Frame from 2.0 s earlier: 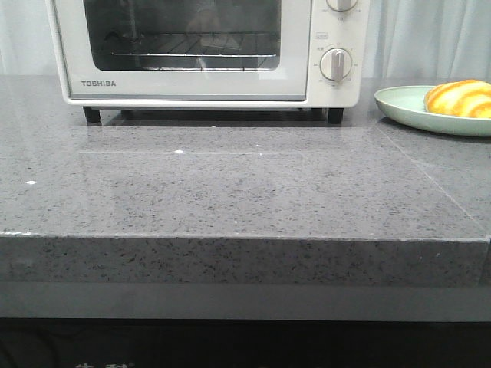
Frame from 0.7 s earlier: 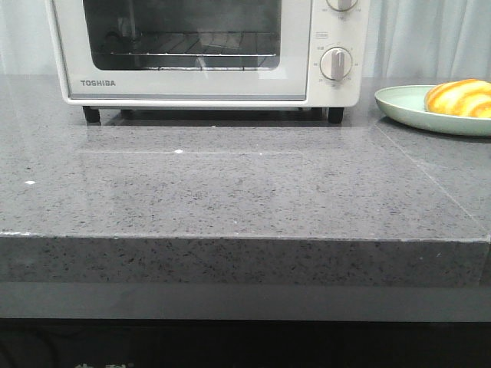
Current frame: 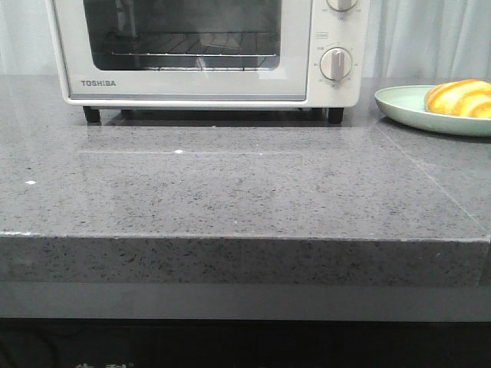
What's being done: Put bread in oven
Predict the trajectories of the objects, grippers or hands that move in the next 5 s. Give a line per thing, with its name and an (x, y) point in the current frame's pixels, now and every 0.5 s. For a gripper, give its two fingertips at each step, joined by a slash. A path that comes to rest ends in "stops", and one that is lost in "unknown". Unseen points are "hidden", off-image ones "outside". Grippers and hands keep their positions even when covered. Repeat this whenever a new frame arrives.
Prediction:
white oven door with glass window: (184, 40) (184, 40) (184, 40) (184, 40) (184, 40) (181, 41) (175, 42) (173, 125) stops
golden croissant bread: (463, 100) (463, 100) (463, 100) (463, 100) (463, 100) (463, 100) (463, 100) (463, 100) (463, 100) (464, 97) (467, 76)
robot's right gripper: outside outside outside outside outside outside outside outside outside (466, 75)/outside (453, 114)/outside

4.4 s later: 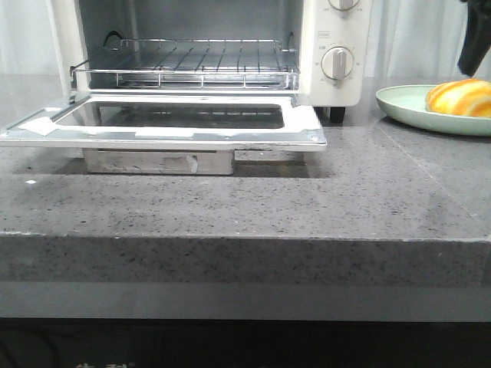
golden croissant bread: (463, 100) (467, 79) (470, 58) (434, 38) (339, 17) (257, 6) (227, 31) (204, 33) (209, 33) (216, 42) (217, 44)
robot's right gripper: (472, 66)/outside (451, 113)/outside (460, 106)/outside outside outside outside/(266, 7) (215, 55)/(248, 50) (197, 43)/(229, 38) (196, 46)/(239, 40) (241, 3)/outside outside

